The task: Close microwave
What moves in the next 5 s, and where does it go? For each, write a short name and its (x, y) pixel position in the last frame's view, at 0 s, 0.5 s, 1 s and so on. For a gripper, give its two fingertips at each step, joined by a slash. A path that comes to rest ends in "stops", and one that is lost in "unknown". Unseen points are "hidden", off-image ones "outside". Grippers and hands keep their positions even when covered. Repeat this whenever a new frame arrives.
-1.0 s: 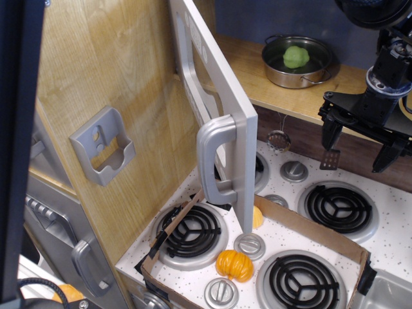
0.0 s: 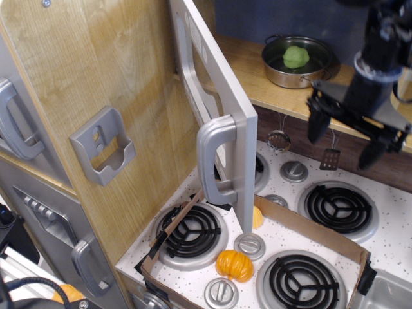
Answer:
grey microwave door: (214, 109) (214, 109) (214, 109) (214, 109) (215, 109) (242, 103) (270, 92) (282, 81) (291, 68) (293, 65) (294, 61)
black robot gripper: (313, 142)/(362, 168) (262, 72)/(307, 107) (218, 1)/(259, 46) (163, 35)/(203, 80) (145, 95)/(184, 134) (184, 100)/(222, 135) (222, 93)/(259, 126) (261, 77)/(294, 106) (291, 70)/(321, 95) (297, 64)/(327, 89) (303, 58)/(333, 81)

